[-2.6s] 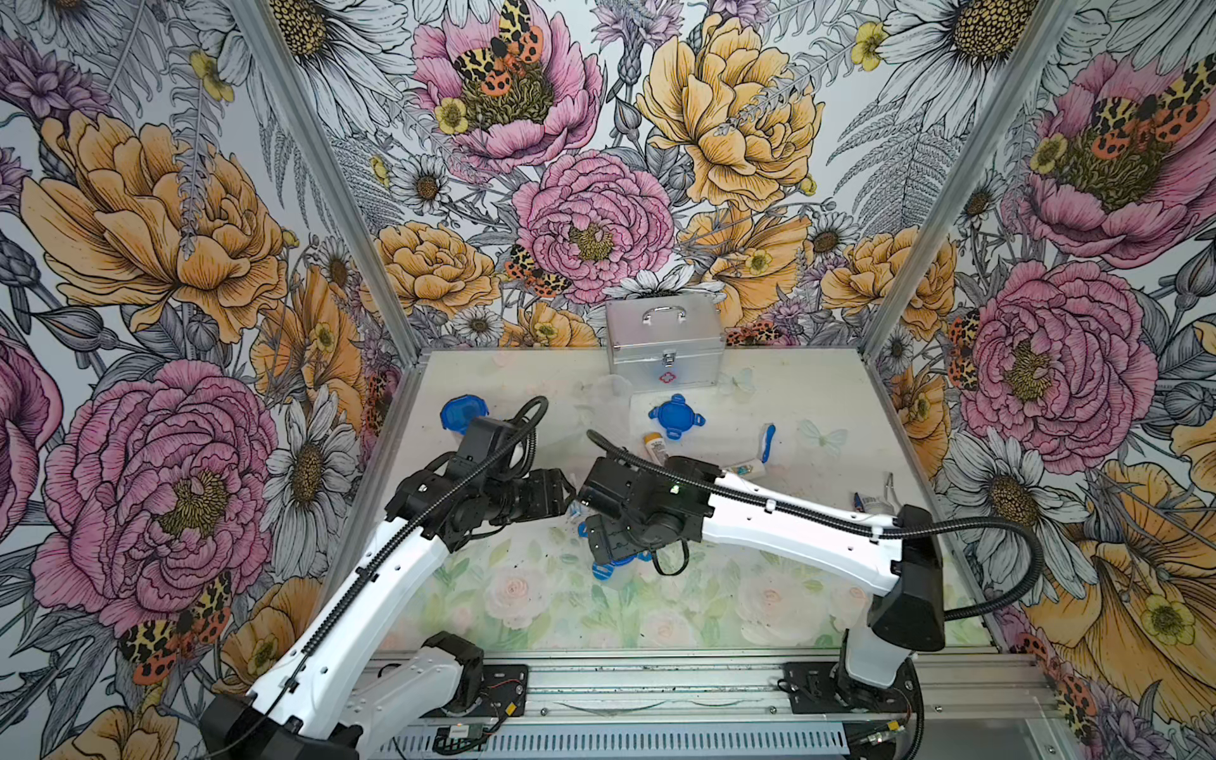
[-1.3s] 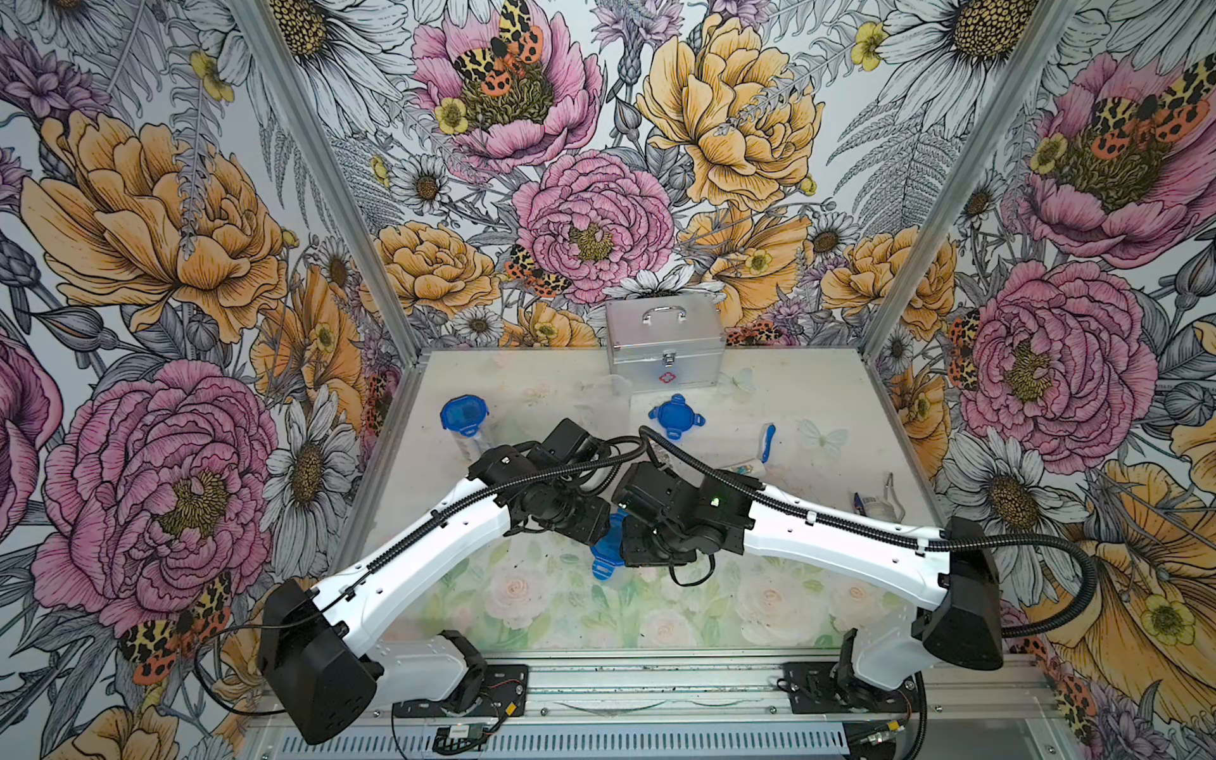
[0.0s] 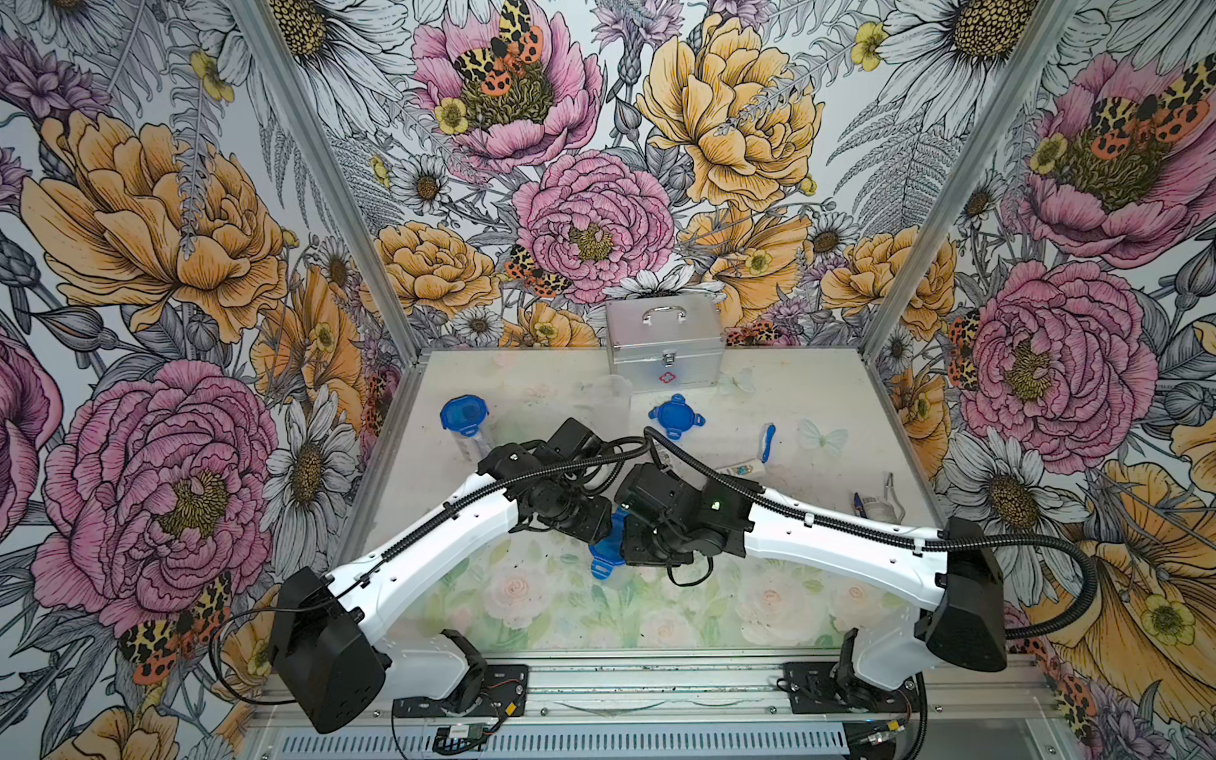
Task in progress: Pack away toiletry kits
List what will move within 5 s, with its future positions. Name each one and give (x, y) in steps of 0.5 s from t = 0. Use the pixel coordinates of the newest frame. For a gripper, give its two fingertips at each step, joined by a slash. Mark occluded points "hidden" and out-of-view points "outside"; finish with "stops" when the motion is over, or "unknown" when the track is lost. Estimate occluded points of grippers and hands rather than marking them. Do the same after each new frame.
robot's left gripper: (591, 526)/(610, 533) (592, 528)/(611, 532) (592, 528)/(610, 529) (591, 534)/(611, 533) (589, 550)/(612, 546) (591, 560)/(614, 554) (579, 559)/(607, 552) (572, 504)/(602, 501) (583, 496)/(612, 497) (588, 504)/(615, 507) (588, 519)/(616, 523)
robot's right gripper: (621, 552)/(641, 552) (620, 553)/(641, 555) (619, 549)/(639, 552) (621, 538)/(641, 542) (613, 526)/(635, 529) (604, 522)/(630, 526) (610, 521)/(644, 525) (615, 517)/(649, 518) (622, 552)/(650, 550) (627, 559)/(653, 558) (638, 565)/(664, 564)

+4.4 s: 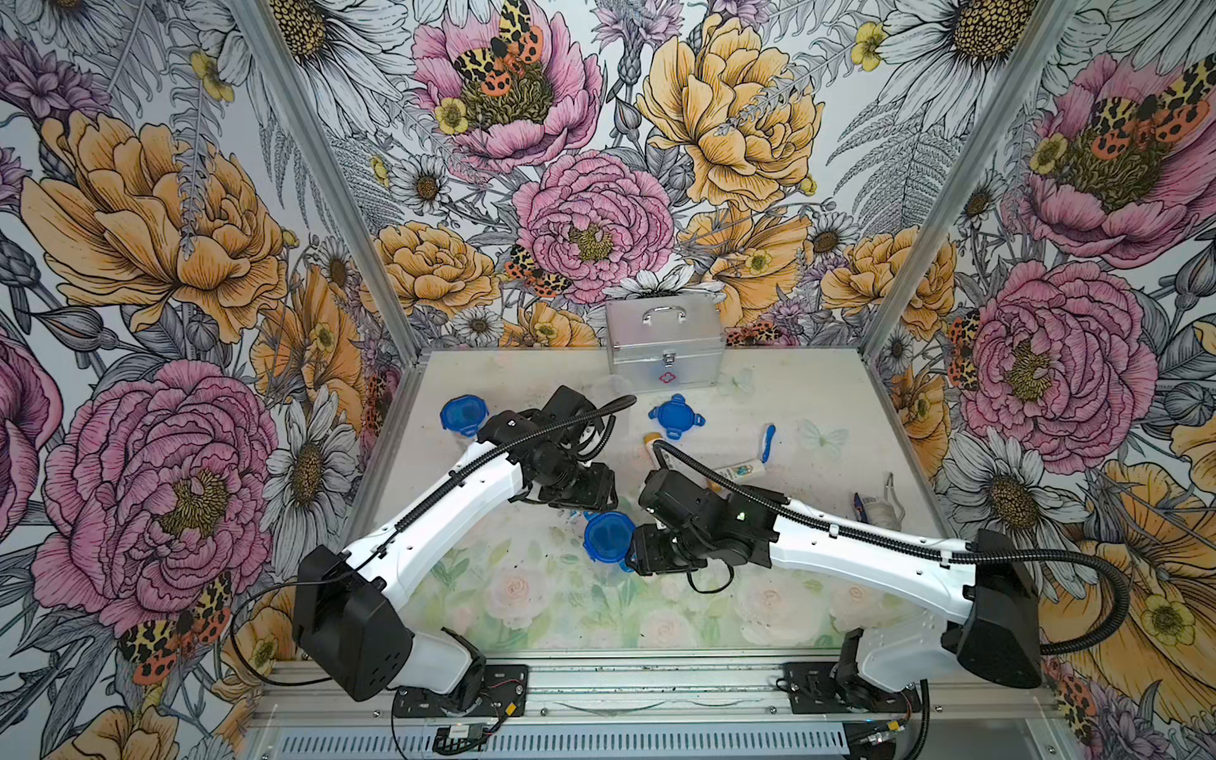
clear container with blue lid: (610, 536) (610, 539) (610, 543) (606, 553) (608, 557) stops
robot's left gripper: (588, 502)/(616, 505) (588, 516)/(616, 519) (586, 526)/(613, 529) (585, 535)/(613, 535) (583, 537)/(612, 536) (580, 537)/(610, 537) (583, 544)/(613, 545) (583, 545)/(612, 547) (584, 548)/(612, 550) (586, 559)/(614, 557) (589, 560)/(618, 556)

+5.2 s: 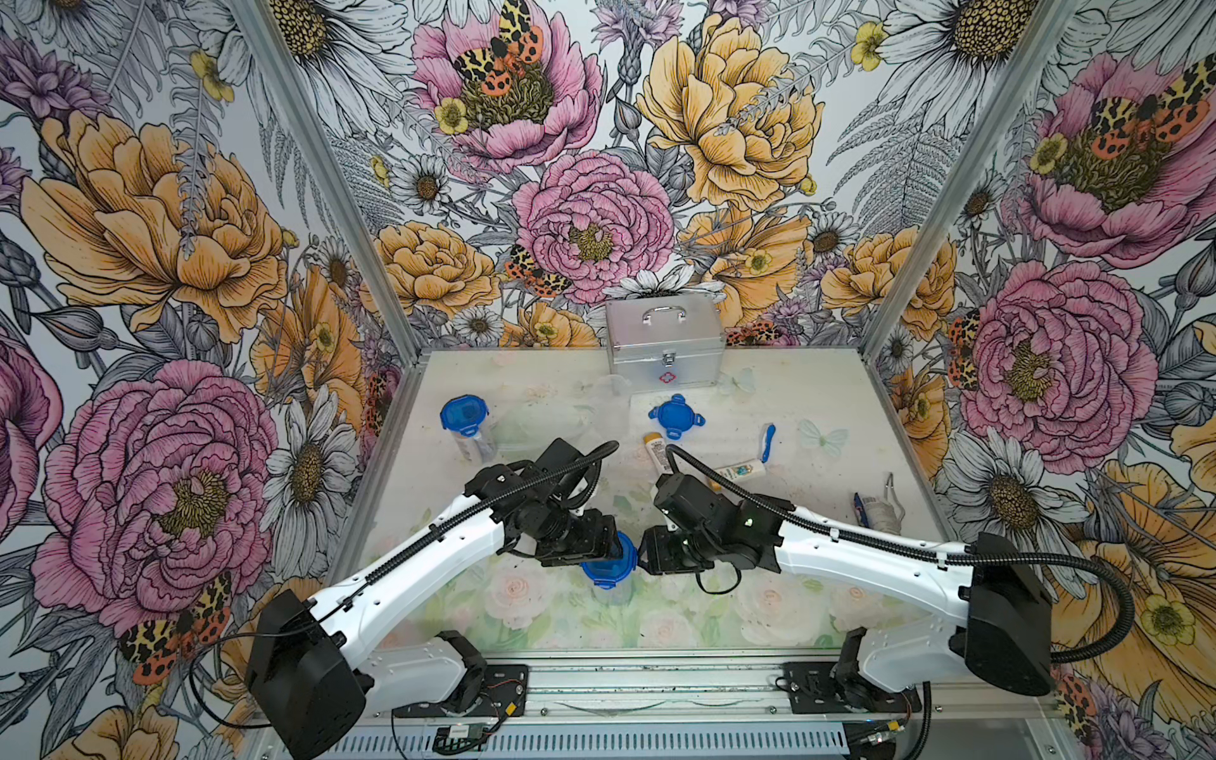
clear container with blue lid: (610, 562) (612, 562) (612, 562) (612, 562) (592, 542) (546, 470) (538, 436) stops
robot's left gripper: (583, 560)/(621, 555) (580, 556)/(632, 555) (583, 550)/(640, 557) (589, 553)/(642, 562) (576, 540)/(627, 544) (516, 450)/(565, 444) (516, 426)/(560, 423) (513, 422)/(561, 418) (511, 416)/(560, 410) (504, 407)/(555, 399) (494, 427)/(547, 416)
robot's right gripper: (636, 561)/(660, 560) (650, 554)/(680, 555) (672, 538)/(720, 544) (698, 534)/(746, 544) (700, 517)/(749, 524) (682, 484)/(731, 486) (661, 443)/(709, 443) (632, 406)/(676, 406) (618, 384)/(653, 387) (618, 394)/(640, 396) (626, 399)/(633, 400)

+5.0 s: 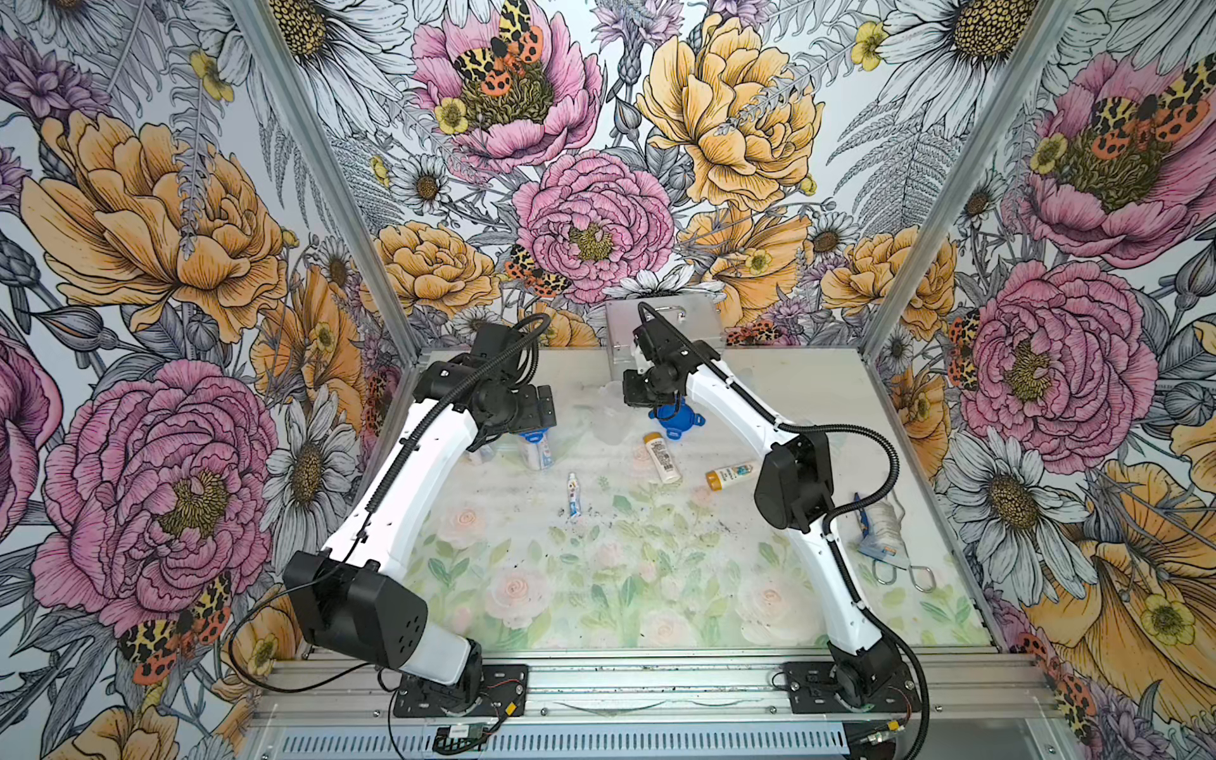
clear plastic cup: (612, 408) (613, 430) (617, 477) (620, 513) stops
white bottle with orange cap: (661, 458) (661, 458) hidden hidden hidden hidden (661, 458) (661, 458) (667, 460) (656, 465) (632, 471)
robot's left gripper: (495, 426)/(548, 415) (491, 448)/(545, 436) (514, 481)/(568, 471) (521, 495)/(575, 485) (524, 497)/(578, 487) (529, 499)/(584, 491) (535, 498)/(590, 487) (535, 498)/(589, 487) (531, 496)/(585, 483) (547, 490)/(595, 474) (599, 469)/(640, 456)
robot's right gripper: (625, 399)/(634, 399) (634, 416)/(637, 415) (654, 473)/(657, 471) (647, 504)/(663, 497) (641, 490)/(671, 479) (657, 437)/(695, 431) (654, 460)/(687, 451) (653, 469)/(678, 461) (657, 468)/(673, 463) (667, 461)/(682, 455) (635, 494)/(648, 481)

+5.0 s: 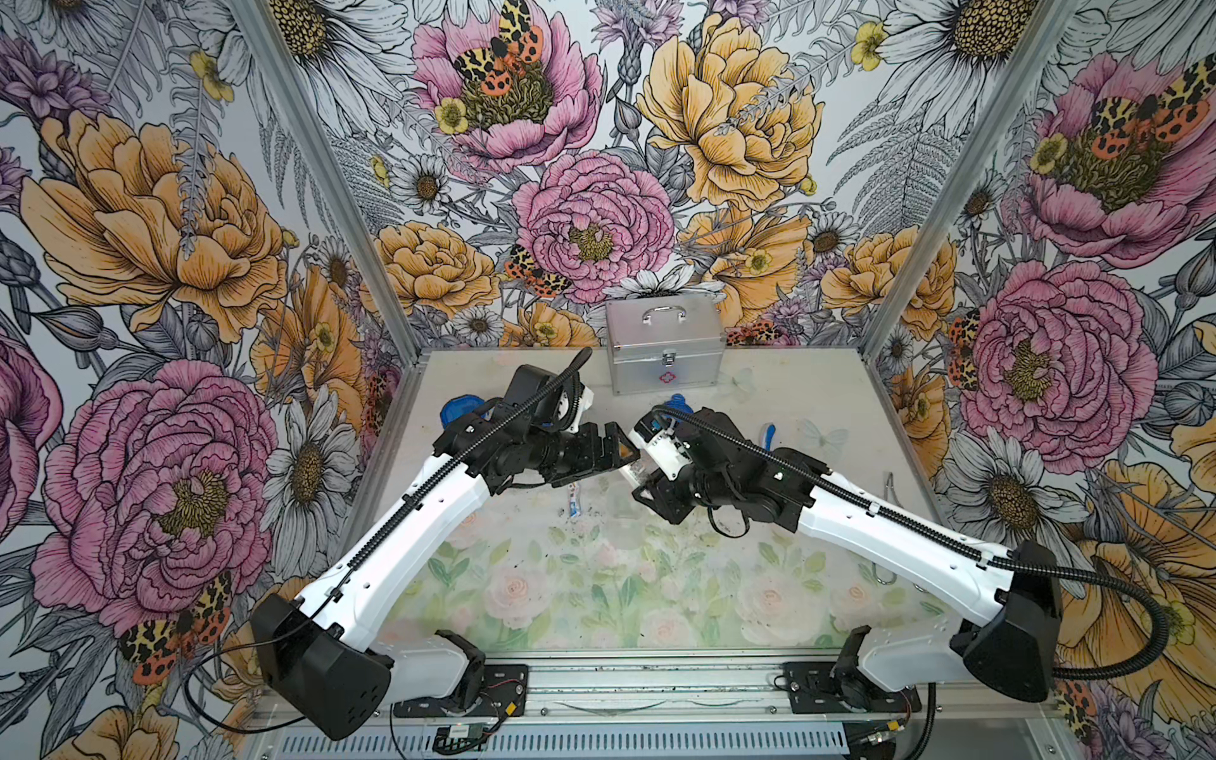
white bottle with orange cap: (633, 471) (625, 475) (627, 478) (625, 486) (621, 484) hidden hidden hidden hidden hidden (621, 517)
white bottle with orange cap: hidden hidden hidden (733, 475) (733, 475) (734, 476) (735, 477) (738, 480) (727, 497) (715, 506) (712, 500)
robot's left gripper: (597, 469)/(638, 455) (615, 466)/(639, 458) (626, 465)/(634, 462) (619, 455)/(629, 454) (619, 453)/(631, 455) (626, 468)/(637, 472) (620, 483)/(630, 487) (619, 482)/(633, 487) (616, 484)/(632, 488) (586, 468)/(618, 470) (586, 465)/(618, 467)
robot's right gripper: (636, 493)/(649, 480) (626, 500)/(639, 487) (627, 500)/(640, 487) (699, 477)/(745, 467) (722, 492)/(772, 505) (720, 479)/(765, 498) (713, 471)/(748, 486) (718, 473)/(739, 480) (702, 489)/(718, 491) (704, 520)/(736, 518) (735, 513)/(768, 515)

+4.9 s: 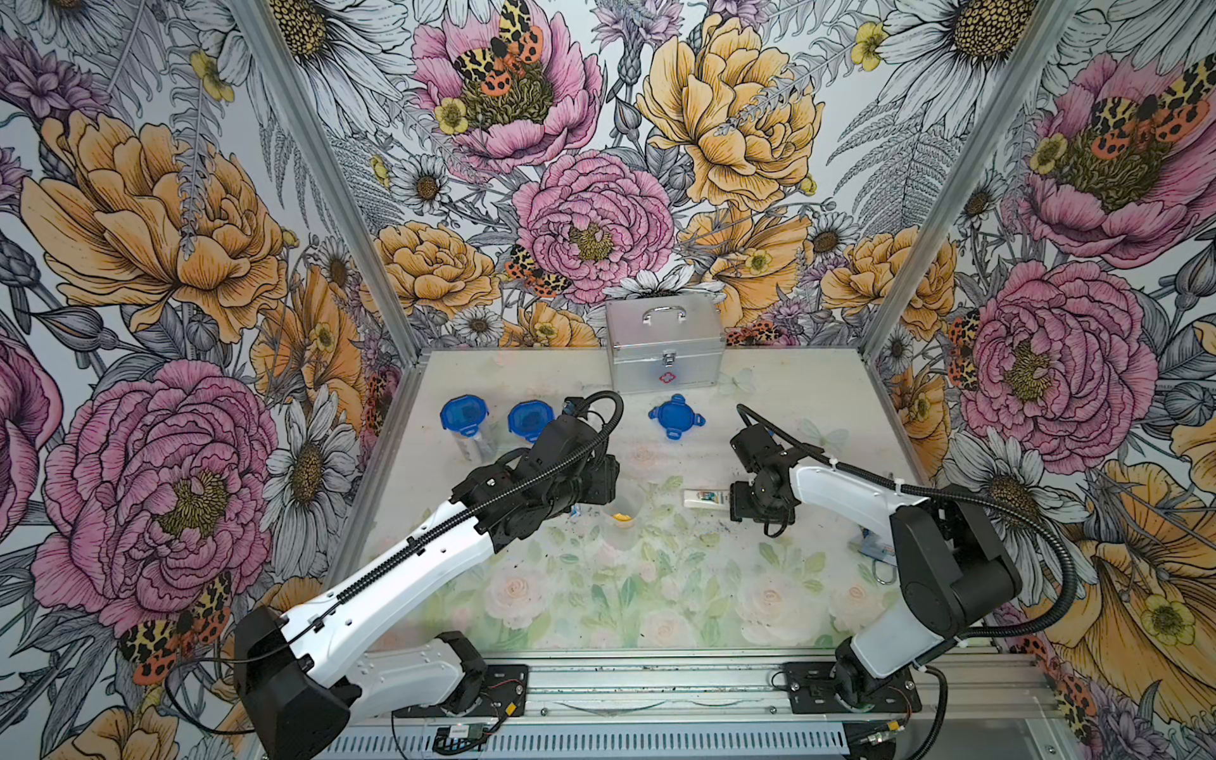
white bottle with orange cap: (712, 500) (712, 500) (711, 483) (711, 473) (706, 470) (690, 466) (671, 467) (647, 482) (638, 487) (613, 490) (608, 488)
robot's left gripper: (586, 465)/(618, 468) (586, 464)/(618, 466) (571, 466)/(604, 467) (569, 466)/(603, 467) (559, 464)/(592, 463) (565, 476)/(601, 463) (607, 475)/(643, 463) (633, 479)/(661, 470) (641, 478)/(648, 475) (603, 459)/(612, 459) (615, 459)/(625, 462)
robot's right gripper: (735, 514)/(769, 516) (714, 508)/(742, 518) (690, 482)/(724, 496) (686, 462)/(720, 474) (698, 478)/(715, 480) (700, 480)/(711, 478) (667, 492)/(676, 485) (647, 506)/(655, 497) (640, 511)/(652, 498) (661, 490)/(702, 470) (714, 471)/(761, 473)

